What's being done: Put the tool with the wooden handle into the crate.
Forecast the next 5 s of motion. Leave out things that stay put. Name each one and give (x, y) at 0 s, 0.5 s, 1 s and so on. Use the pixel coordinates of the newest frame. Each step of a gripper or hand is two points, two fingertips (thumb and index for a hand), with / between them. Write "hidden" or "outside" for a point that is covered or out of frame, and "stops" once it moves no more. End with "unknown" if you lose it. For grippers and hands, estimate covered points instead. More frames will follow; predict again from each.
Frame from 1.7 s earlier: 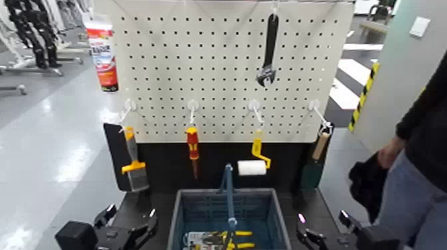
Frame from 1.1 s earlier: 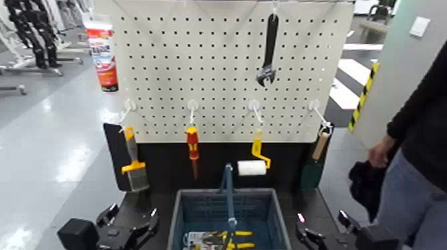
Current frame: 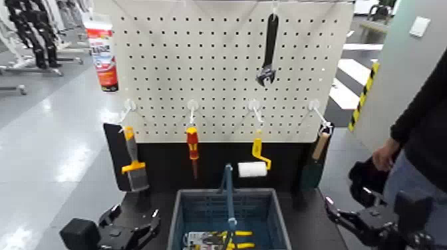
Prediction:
human hand: (374, 162)/(379, 170) (372, 161)/(377, 169) (371, 161)/(376, 169) (370, 161)/(376, 170) outside (382, 163)/(385, 170) (377, 162)/(382, 170) (387, 164)/(393, 173) (427, 179)/(432, 187) outside outside
robot's right gripper: (328, 205)/(363, 193) (334, 192)/(366, 178) (332, 181)/(359, 165) (322, 172)/(348, 156) (313, 166)/(337, 152) (304, 160)/(325, 147) (302, 154)/(309, 150) (304, 151)/(305, 150) (306, 150)/(308, 149) (306, 149)/(307, 148) (303, 148)/(305, 147)

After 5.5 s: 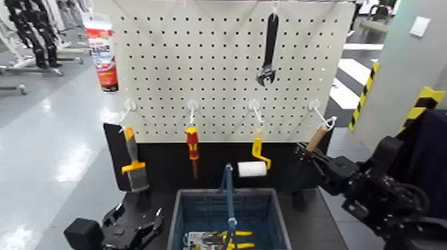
green trowel with wooden handle: (305, 159) (290, 170) (272, 186) (262, 198) (254, 206) (252, 210) (251, 225) stops
robot's right gripper: (298, 149)/(299, 148) (285, 158)/(286, 157) (266, 173)/(268, 172) (257, 188)/(259, 188) (249, 194)/(250, 194) (246, 195)/(248, 194) (243, 199)/(259, 191) (248, 200)/(271, 186) (259, 197)/(286, 184) (278, 201)/(312, 191) (291, 212)/(330, 206)

